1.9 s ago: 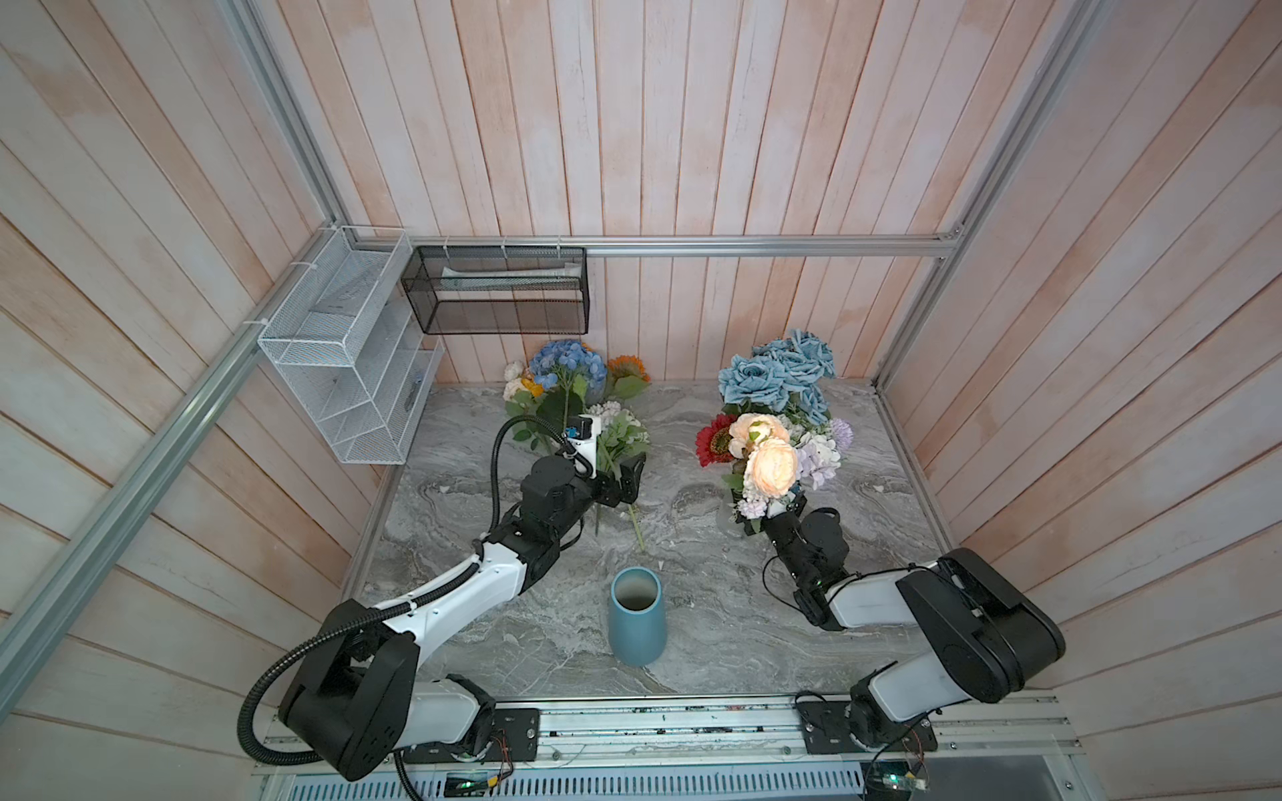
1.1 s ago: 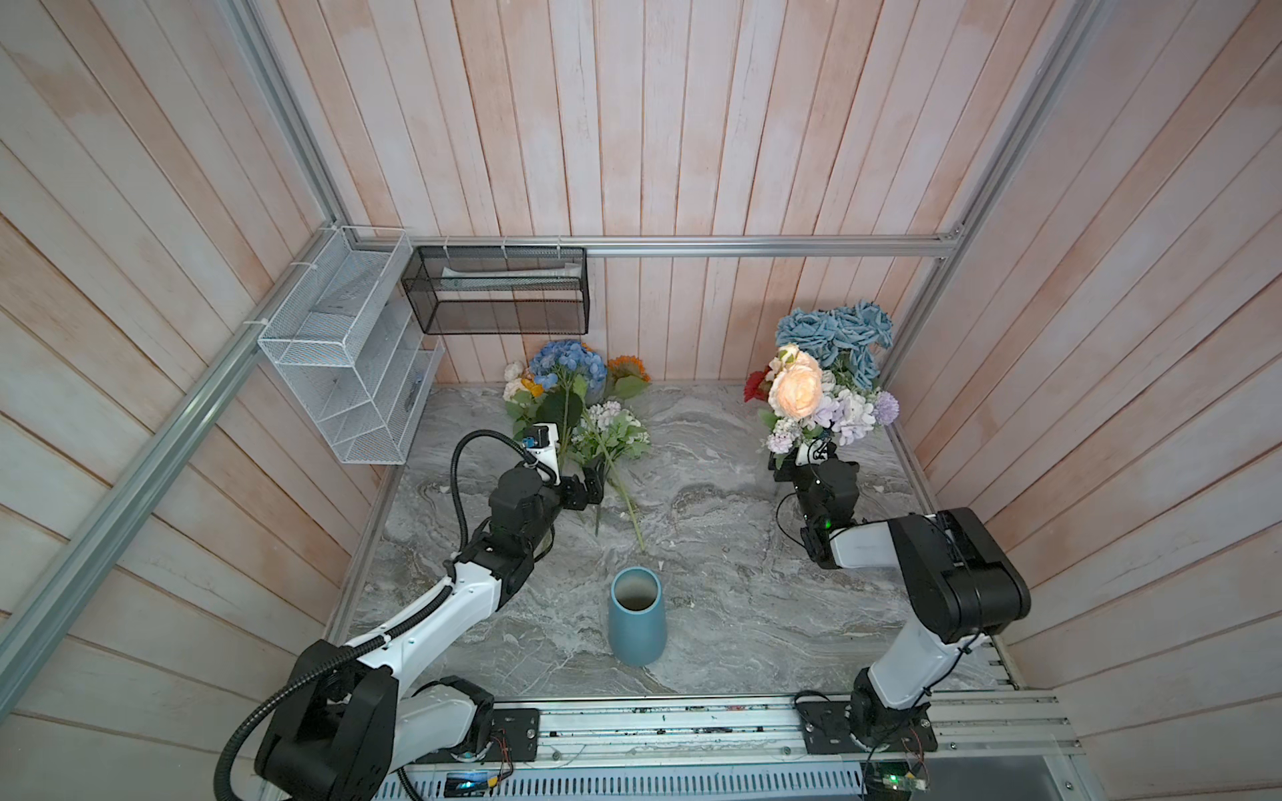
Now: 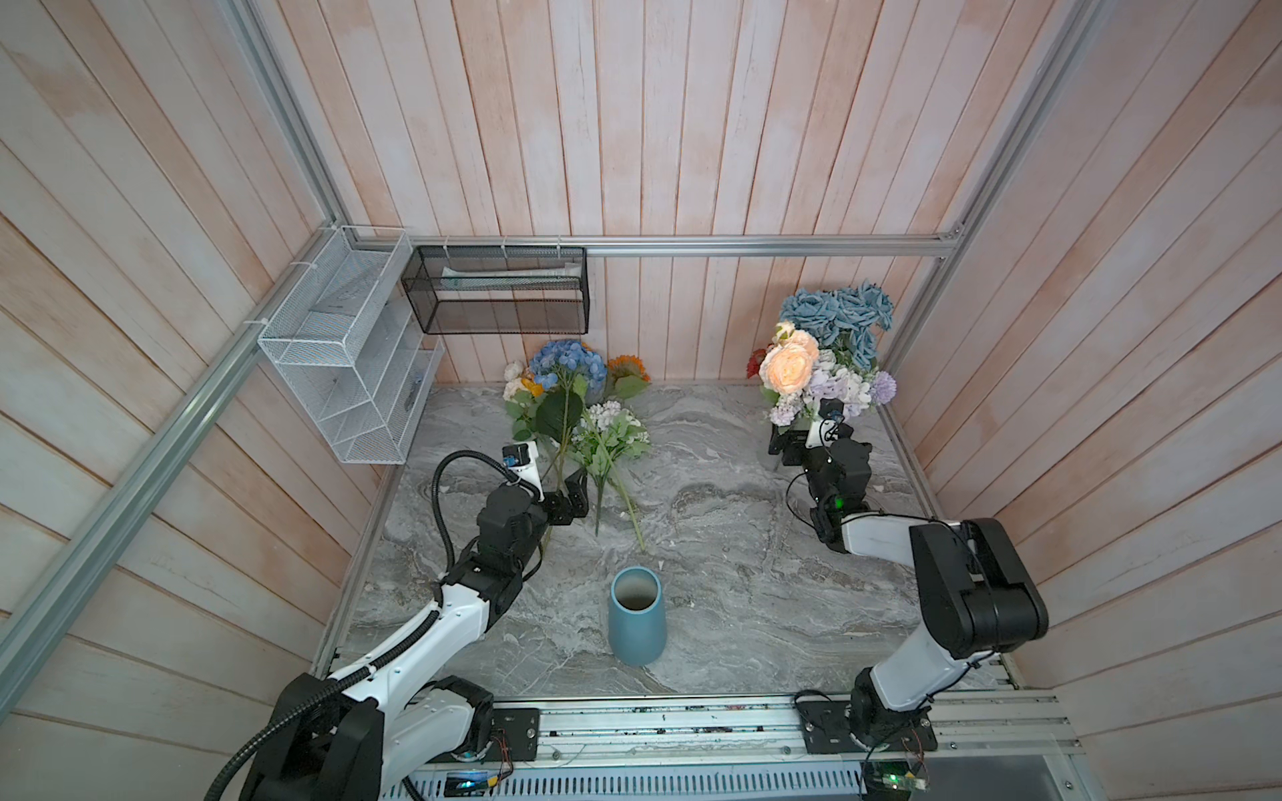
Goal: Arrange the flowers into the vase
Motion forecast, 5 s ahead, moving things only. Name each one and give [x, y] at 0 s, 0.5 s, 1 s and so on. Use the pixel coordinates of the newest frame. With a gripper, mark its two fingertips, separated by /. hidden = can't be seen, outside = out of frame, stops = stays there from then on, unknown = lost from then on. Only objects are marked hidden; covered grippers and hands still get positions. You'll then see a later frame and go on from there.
teal vase: [637, 615] [637, 615] [637, 615] [637, 614] [635, 608] [669, 573] [703, 538] stops
robot's left gripper: [537, 473]/[585, 470] [553, 477]/[597, 475] [567, 504]/[609, 501] [574, 529]/[614, 525] [577, 538]/[617, 533] [532, 517]/[576, 507] [508, 512]/[551, 499] [519, 514]/[557, 504] [540, 508]/[569, 503] [550, 508]/[562, 506] [565, 507]/[567, 507]
robot's right gripper: [774, 416]/[820, 415] [736, 483]/[778, 463] [679, 597]/[700, 542] [641, 636]/[658, 577] [615, 621]/[634, 567] [650, 572]/[675, 535] [679, 528]/[710, 500] [684, 516]/[725, 481] [713, 501]/[759, 470] [717, 488]/[763, 464] [724, 485]/[771, 461]

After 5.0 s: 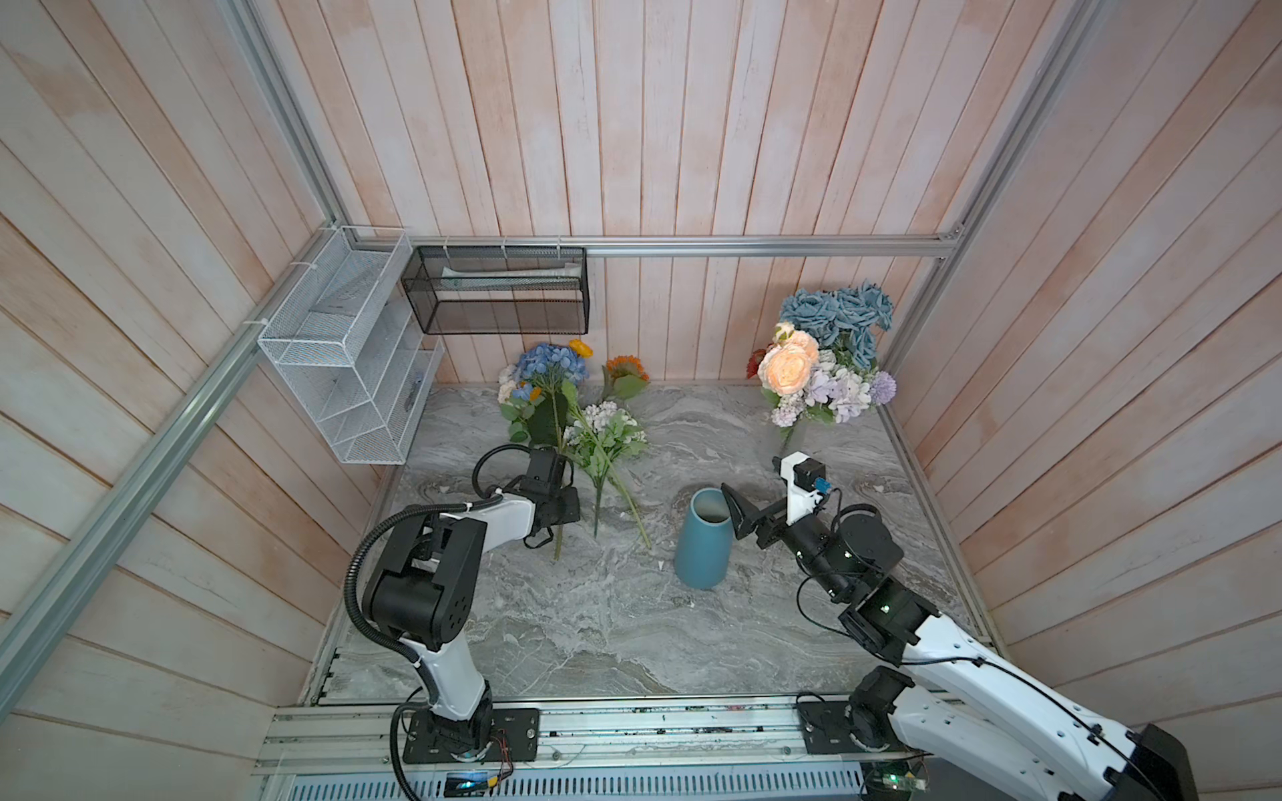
blue hydrangea stem: [551, 421] [593, 388] [657, 364] [687, 342] [717, 319] [735, 295] [780, 270] [802, 270] [747, 356] [736, 383] [733, 393]
robot's left gripper: [565, 507]/[567, 507] [592, 472]/[594, 472] [635, 475]/[638, 475] [644, 474]/[646, 476] [667, 484]/[669, 486] [664, 478]/[679, 493] [605, 458]/[652, 472] [570, 480]/[614, 474] stops
robot's right gripper: [724, 485]/[771, 461] [725, 476]/[773, 454] [719, 450]/[763, 431] [674, 445]/[697, 423] [662, 444]/[670, 430] [665, 437]/[666, 435] [703, 402]/[705, 401] [730, 402]/[732, 400] [715, 466]/[717, 465] [712, 481]/[719, 476] [715, 483]/[726, 476]

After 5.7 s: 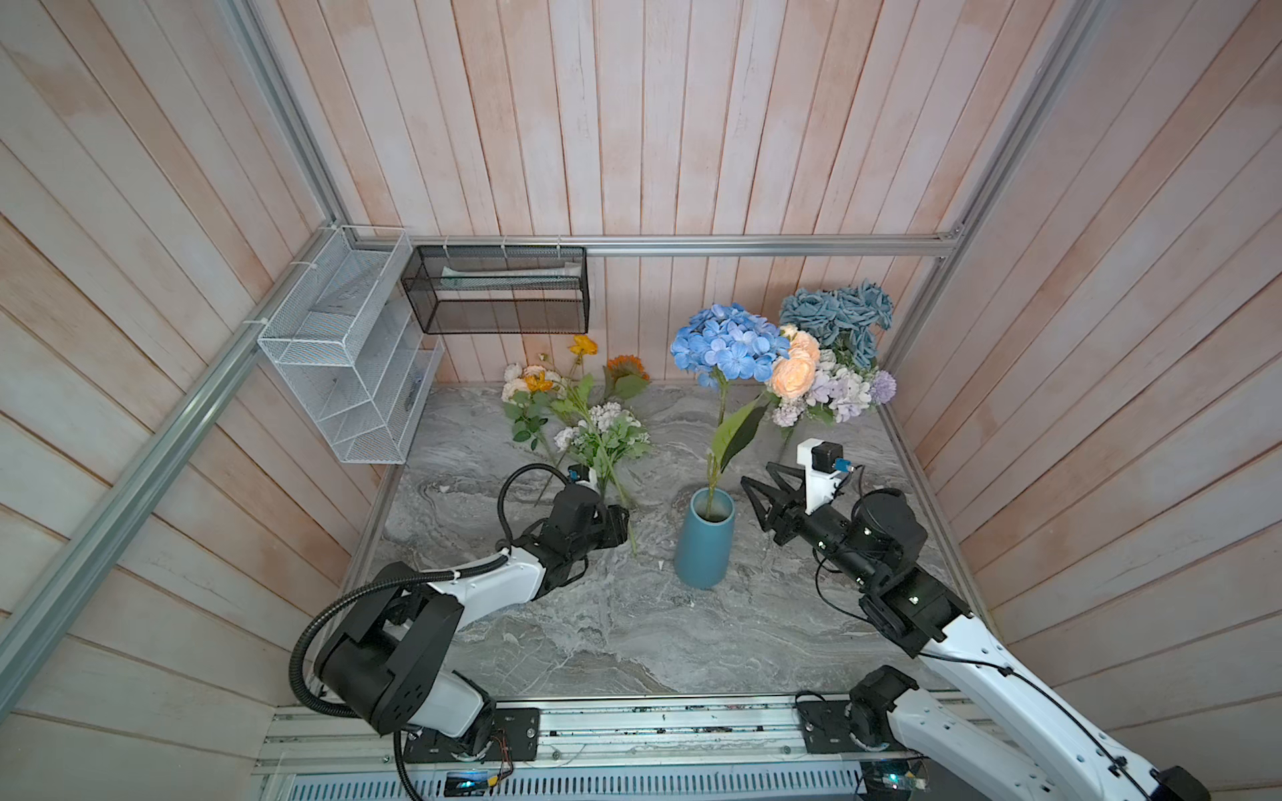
long white flower stem: [581, 453] [581, 453] [581, 453] [585, 447] [601, 434] [641, 403] [672, 338] [637, 286] [687, 285] [711, 281] [711, 258]
yellow flower stem: [573, 403] [573, 403] [573, 403] [580, 400] [589, 395] [601, 399] [615, 400] stops
small lilac-white flower bunch: [603, 453] [603, 453] [603, 453] [609, 453] [615, 454] [623, 459] stops
robot's left gripper: [601, 518]/[628, 515] [619, 524]/[640, 522] [628, 521]/[634, 520] [626, 521]/[628, 521] [637, 498]/[639, 498] [670, 504]/[672, 504] [679, 481]/[681, 482] [653, 467]/[655, 469] [662, 497]/[664, 499] [670, 508]/[672, 510] [640, 482]/[688, 525]
robot's right gripper: [743, 479]/[766, 467] [743, 477]/[772, 462] [742, 475]/[785, 455] [744, 471]/[787, 451] [744, 467]/[788, 447] [747, 464]/[790, 445] [746, 451]/[783, 430] [698, 429]/[721, 397] [668, 422]/[688, 387] [673, 406]/[676, 401] [679, 404]/[680, 401]

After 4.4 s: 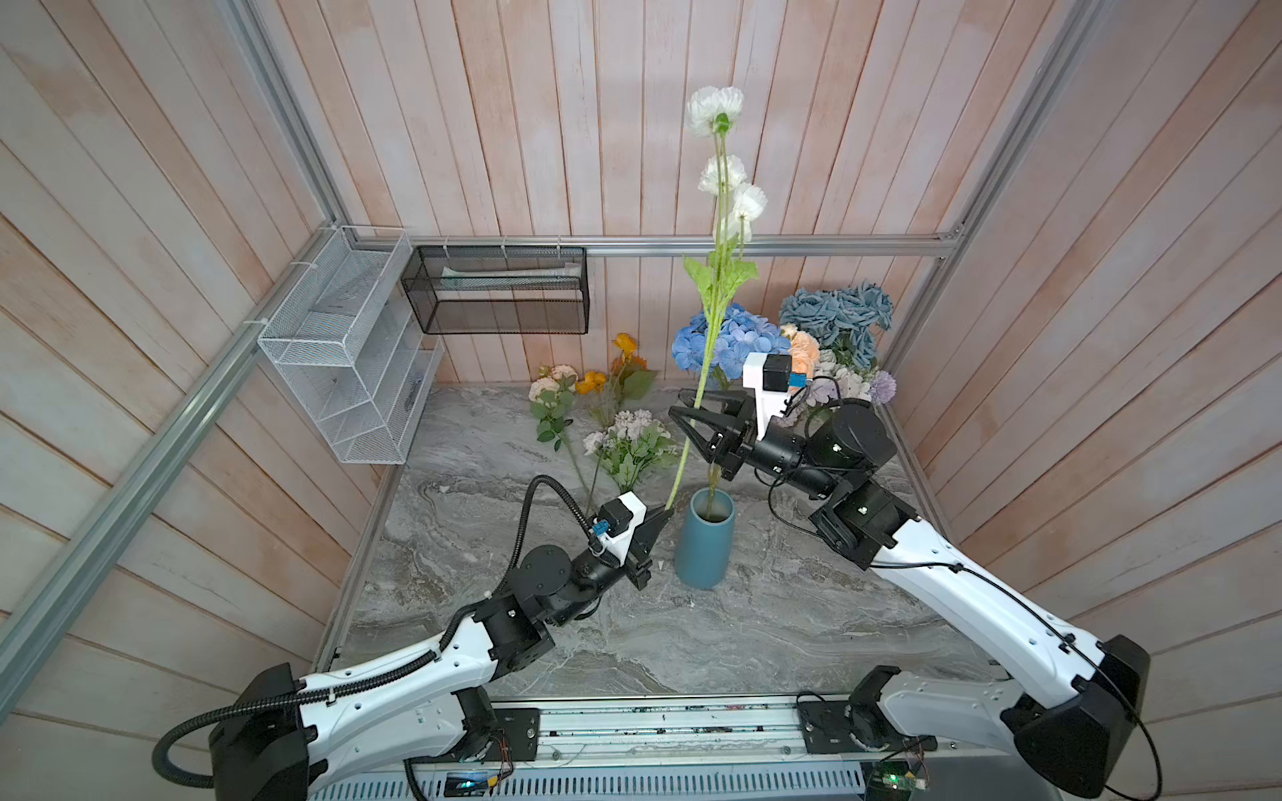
long white flower stem: [713, 286] [703, 260] [743, 250] [763, 256] [749, 316] [736, 375] [722, 405] stops
robot's left gripper: [670, 508]/[672, 510] [646, 486]/[690, 527] [583, 457]/[633, 479] [563, 467]/[604, 472] [566, 470]/[606, 473] [552, 474]/[593, 472] [535, 477]/[576, 467] [557, 470]/[591, 462] [562, 482]/[591, 477] [570, 469]/[581, 468] [565, 472]/[566, 472]
robot's right gripper: [670, 410]/[679, 396] [676, 405]/[677, 403] [699, 400]/[701, 397] [718, 398]/[720, 396] [710, 460]/[712, 458] [713, 483]/[725, 476] [731, 482]/[761, 466] [764, 472]/[812, 458] [770, 466]/[823, 459] stops

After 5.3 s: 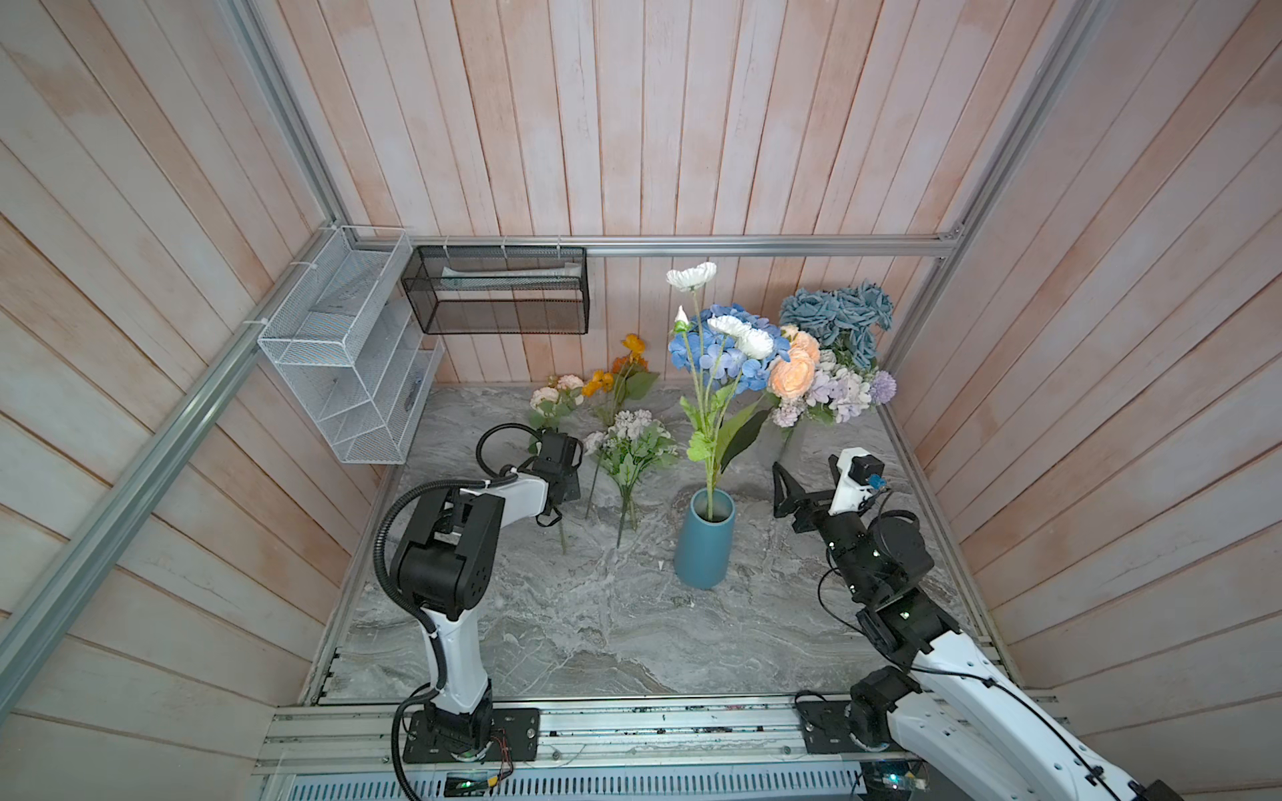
pale pink rose stem: [557, 445] [533, 436] [528, 416] [567, 365] [642, 330] [714, 358] [720, 360] [773, 365] [830, 372] [823, 382] [797, 397]
robot's left gripper: [556, 485]/[557, 484] [550, 484]/[551, 484] [552, 491]/[553, 490] [584, 461]/[585, 461] [633, 455]/[634, 456] [663, 472]/[664, 474] [660, 466]/[668, 476] [589, 427]/[637, 463] [594, 442]/[635, 458] stops
robot's right gripper: [777, 464]/[828, 458] [770, 448]/[816, 436] [769, 443]/[811, 429] [754, 439]/[788, 410] [679, 451]/[699, 400] [651, 458]/[660, 427] [650, 454]/[651, 452] [680, 447]/[682, 444] [745, 445]/[747, 443] [751, 434]/[753, 432] [739, 442]/[741, 440]

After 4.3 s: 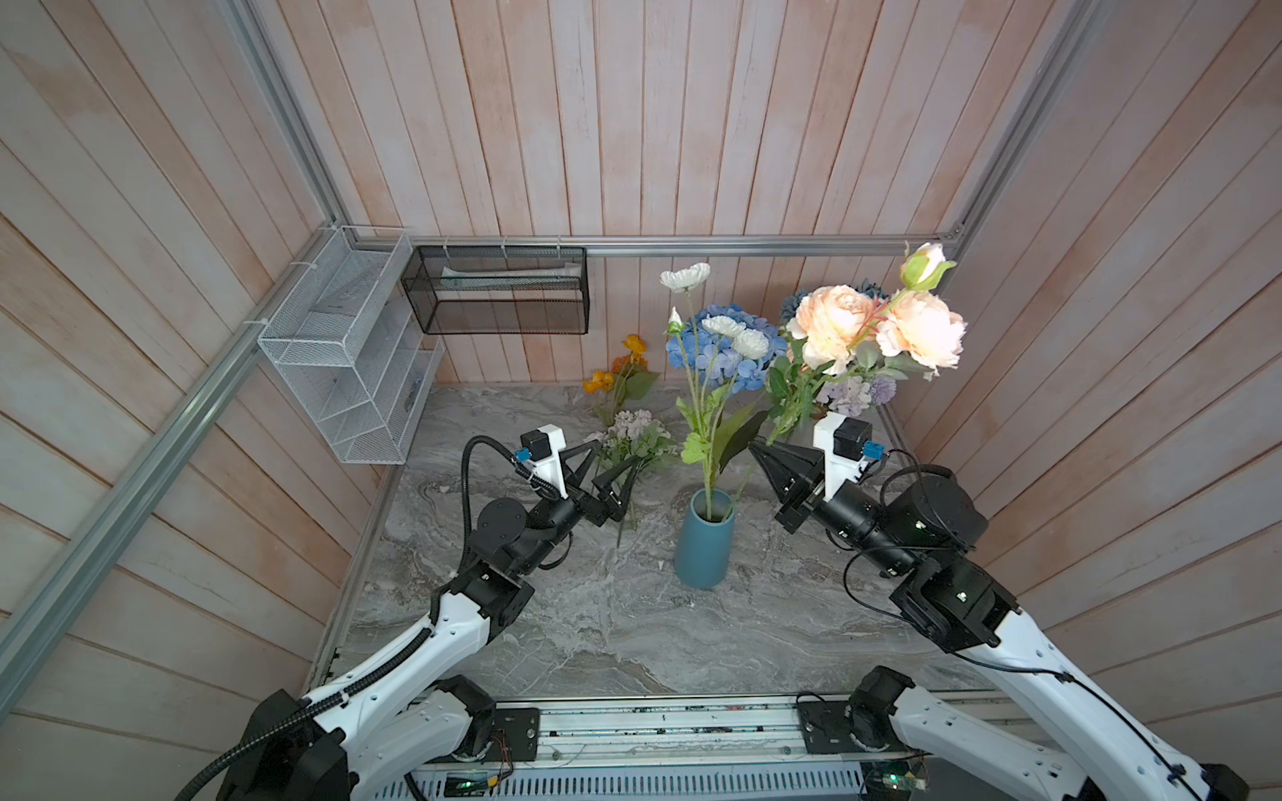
pale pink rose stem: [835, 374] [809, 390] [783, 405] [773, 435] [767, 452] stops
orange sunflower stem: [617, 417] [617, 417] [617, 417] [617, 417] [617, 417] [617, 417] [617, 417] [618, 415] [620, 412] [622, 355] [617, 293]
robot's left gripper: [599, 443]/[637, 459] [604, 445]/[641, 460] [604, 445]/[641, 460] [601, 444]/[639, 458] [586, 448]/[627, 455] [577, 470]/[608, 468] [579, 495]/[605, 494] [594, 497]/[596, 496] [588, 498]/[589, 497] [591, 473]/[592, 473] [585, 449]/[586, 449]
robot's right gripper: [751, 444]/[753, 442] [749, 424]/[751, 423] [730, 465]/[732, 464] [722, 484]/[728, 481] [732, 497]/[750, 486] [736, 507]/[754, 492] [725, 496]/[741, 478] [716, 486]/[732, 466] [719, 482]/[734, 462] [728, 476]/[743, 455] [707, 463]/[720, 435]

